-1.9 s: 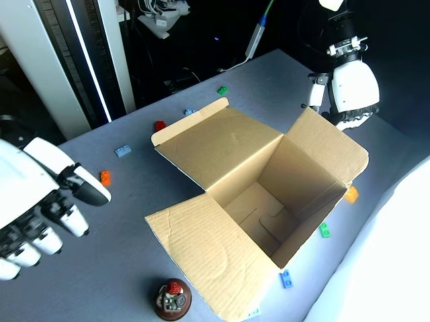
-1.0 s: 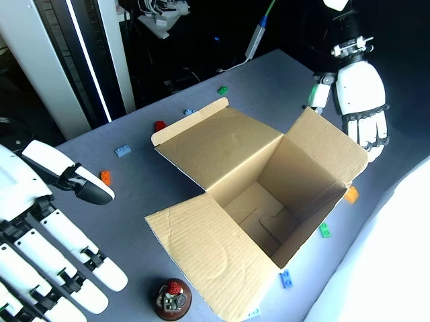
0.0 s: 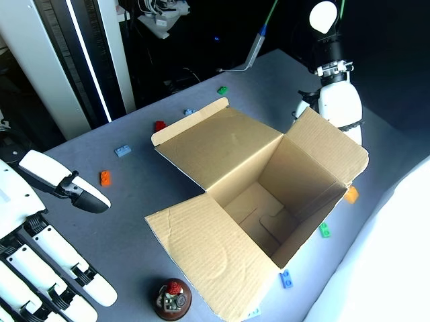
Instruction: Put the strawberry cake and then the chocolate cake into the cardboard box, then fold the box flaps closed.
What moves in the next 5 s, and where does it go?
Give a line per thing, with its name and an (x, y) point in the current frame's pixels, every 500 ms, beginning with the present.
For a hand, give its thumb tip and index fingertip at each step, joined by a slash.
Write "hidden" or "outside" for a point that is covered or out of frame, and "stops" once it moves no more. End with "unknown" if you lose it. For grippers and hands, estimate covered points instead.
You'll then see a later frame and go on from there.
white and red strawberry cake: hidden hidden hidden hidden hidden hidden hidden hidden (347, 137) (362, 130) (374, 123)
right robot hand: (294, 138)/(331, 169) (289, 144)/(322, 174) (292, 149)/(319, 176) (294, 152)/(317, 176) (299, 153)/(318, 172) (303, 154)/(318, 169) (308, 150)/(324, 166) (316, 143)/(334, 159) (328, 137)/(347, 153) (339, 133)/(362, 149) (349, 129)/(374, 144)

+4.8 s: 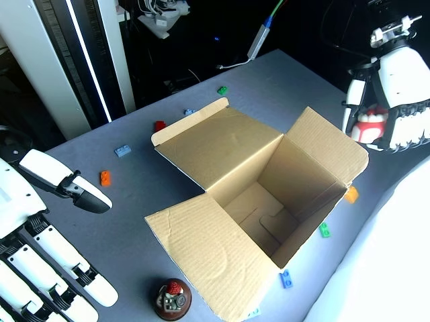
white and red strawberry cake: (370, 126) (381, 119) (391, 111) (387, 100) (361, 98) (338, 100) (316, 106) (303, 117) (298, 130) (291, 142) (288, 155)
left robot hand: (109, 206)/(114, 300) (108, 207)/(114, 301) (107, 208)/(113, 302) (107, 208)/(112, 303) (106, 209)/(111, 305) (106, 210)/(110, 306) (106, 210)/(110, 307) (107, 209)/(111, 307) (106, 209)/(110, 307) (103, 214)/(104, 313) (100, 222)/(97, 321)
right robot hand: (346, 131)/(370, 146) (353, 126)/(380, 141) (360, 121)/(389, 135) (354, 114)/(384, 127) (332, 112)/(357, 126) (313, 114)/(333, 127) (293, 116)/(306, 130) (279, 123)/(288, 139) (273, 133)/(281, 152) (267, 144)/(273, 164) (265, 158)/(271, 179)

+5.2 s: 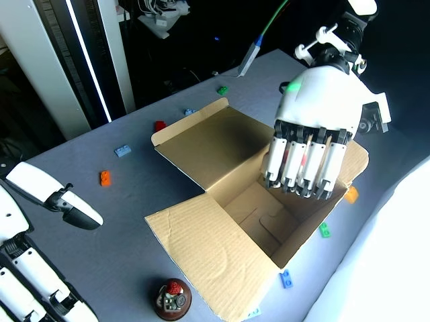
white and red strawberry cake: (286, 162) (277, 179) (262, 194) (257, 207) (265, 215) stops
left robot hand: (100, 222)/(97, 321) (101, 221)/(99, 321) (92, 240)/(73, 321) (102, 251)/(90, 321) (141, 250)/(171, 321) (145, 250)/(187, 321) (151, 254)/(197, 321) (160, 262)/(198, 321) (166, 269)/(196, 321) (167, 272)/(198, 320) (162, 277)/(189, 320)
right robot hand: (265, 164)/(270, 186) (259, 174)/(262, 214) (264, 171)/(267, 219) (278, 168)/(288, 222) (307, 167)/(333, 220) (318, 153)/(370, 208) (334, 144)/(401, 200) (356, 141)/(422, 196) (370, 142)/(429, 195) (359, 142)/(426, 190) (337, 139)/(396, 180)

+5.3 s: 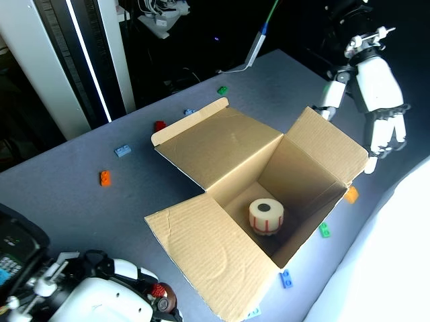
brown chocolate cake: (159, 303) (169, 309) (179, 316) hidden (279, 226) (274, 228) hidden hidden hidden hidden hidden
left robot hand: (157, 281)/(179, 321) (165, 284)/(194, 321) (173, 287)/(209, 321) (157, 311)/(196, 321) (220, 239)/(282, 277) (248, 203)/(320, 257) (257, 215)/(328, 270) (268, 206)/(338, 256) (285, 172)/(347, 203) (277, 155)/(338, 182) (281, 140)/(343, 168)
right robot hand: (318, 134)/(368, 172) (309, 126)/(358, 158) (300, 117)/(348, 145) (300, 113)/(347, 140) (305, 112)/(353, 142) (307, 111)/(354, 143) (311, 111)/(358, 145) (314, 110)/(361, 146) (318, 109)/(360, 145) stops

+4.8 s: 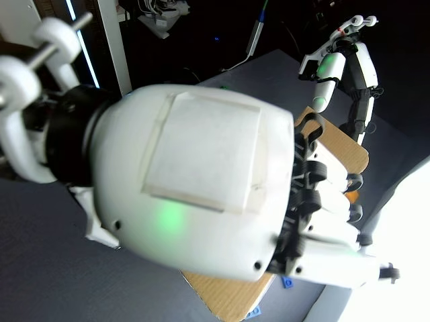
brown chocolate cake: hidden hidden hidden hidden hidden (265, 218) (239, 217) hidden hidden (236, 217) (236, 217)
cardboard box with flaps: (254, 197) (254, 197) (254, 197) (253, 200) (253, 201) (253, 201) (253, 201) (252, 201) (252, 201) (251, 201) (245, 205)
left robot hand: (269, 148)/(329, 174) (299, 127)/(363, 158) (312, 138)/(356, 154) (294, 153)/(337, 166) (288, 160)/(334, 175) (294, 158)/(347, 177) (294, 160)/(348, 178) (333, 164)/(400, 191) (277, 211)/(339, 305) (183, 283)/(202, 321) (102, 285)/(116, 321)
right robot hand: (318, 109)/(357, 145) (318, 109)/(357, 145) (319, 109)/(357, 145) (319, 110)/(357, 145) (321, 111)/(358, 145) (322, 111)/(358, 145) (320, 111)/(356, 145) (327, 106)/(359, 147) (330, 99)/(361, 147) (325, 92)/(349, 147) (298, 86)/(311, 147)

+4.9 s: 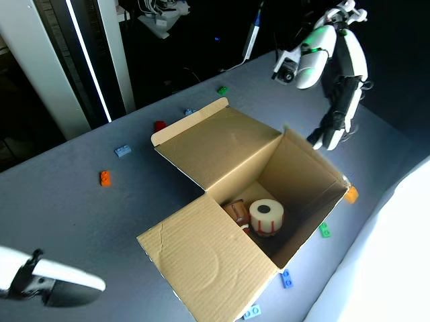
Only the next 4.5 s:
cardboard box with flaps: (245, 205) (244, 206) (245, 204) (247, 201) (249, 196) (252, 189) (254, 186) stops
left robot hand: (101, 287)/(114, 321) (105, 262)/(128, 313) (117, 242)/(151, 302) (137, 228)/(184, 288) (160, 212)/(219, 270) (190, 191)/(259, 244) (212, 176)/(282, 225) (214, 173)/(282, 220) (211, 174)/(280, 220) (210, 174)/(279, 220)
right robot hand: (302, 85)/(314, 146) (269, 94)/(283, 152) (258, 97)/(274, 155) (271, 96)/(288, 154) (286, 95)/(304, 153) (306, 94)/(323, 152) (301, 94)/(317, 153) (269, 100)/(284, 158) (252, 105)/(267, 163) (246, 106)/(261, 165)

